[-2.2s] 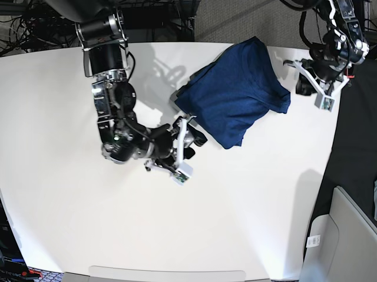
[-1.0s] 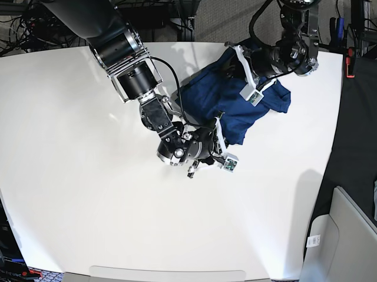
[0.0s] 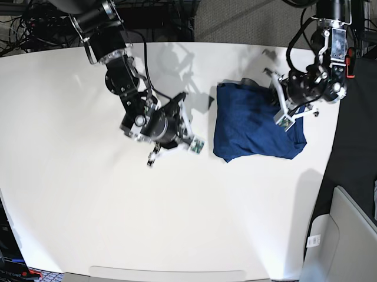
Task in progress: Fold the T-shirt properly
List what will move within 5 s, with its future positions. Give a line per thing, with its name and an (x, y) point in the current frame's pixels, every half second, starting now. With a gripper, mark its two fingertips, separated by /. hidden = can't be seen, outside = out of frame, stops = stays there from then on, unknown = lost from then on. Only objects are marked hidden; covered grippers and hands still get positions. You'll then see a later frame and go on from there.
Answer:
navy blue T-shirt: (259, 122) (259, 122) (257, 124) (254, 129) (245, 132) (229, 133) (229, 132) (235, 130) (220, 134) (205, 137) (201, 138)
robot's left gripper: (270, 100)/(269, 99) (262, 76)/(261, 75) (261, 82)/(260, 82) (270, 106)/(269, 106) (262, 130)/(261, 129) (283, 124)/(282, 124) (313, 114)/(312, 114) (322, 113)/(321, 112) (322, 112)/(321, 112) (319, 108)/(318, 108) (313, 109)/(312, 109)
robot's right gripper: (181, 129)/(179, 133) (202, 163)/(200, 166) (226, 153)/(224, 156) (224, 124)/(223, 127) (210, 93)/(208, 96) (200, 119)/(197, 122) (223, 128)/(221, 131) (230, 117)/(228, 119) (206, 123)/(204, 125) (188, 132)/(186, 134) (212, 116)/(209, 118)

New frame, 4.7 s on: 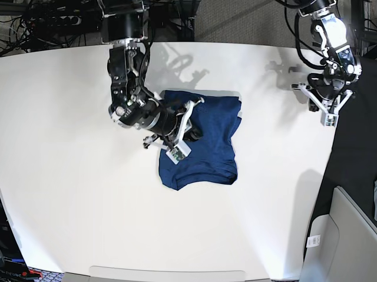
navy blue T-shirt: (199, 139) (202, 137) (207, 138) (205, 138) (177, 151) (138, 160) (125, 162) stops
robot's left gripper: (314, 107)/(313, 107) (313, 110)/(312, 110) (311, 109)/(310, 109) (308, 108)/(307, 108) (309, 110)/(308, 110) (309, 110)/(308, 110) (309, 110)/(308, 110) (312, 108)/(311, 108) (313, 96)/(311, 96) (308, 59)/(307, 58) (302, 29)/(302, 29)
robot's right gripper: (198, 131)/(196, 133) (214, 114)/(212, 116) (214, 115)/(212, 117) (208, 115)/(206, 117) (171, 129)/(169, 131) (126, 138)/(124, 139) (108, 141)/(106, 142) (118, 143)/(115, 144) (106, 118)/(103, 120) (98, 69)/(96, 70) (65, 34)/(63, 35)

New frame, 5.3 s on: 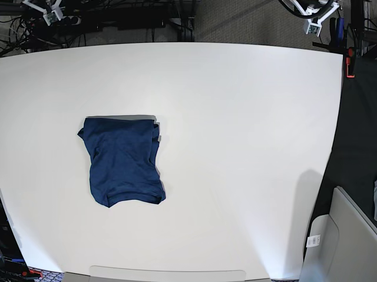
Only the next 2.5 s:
robot's left gripper: (298, 9)/(298, 9) outside outside outside outside outside
robot's right gripper: outside outside outside outside (157, 5)/(155, 5) (157, 1)/(155, 2)

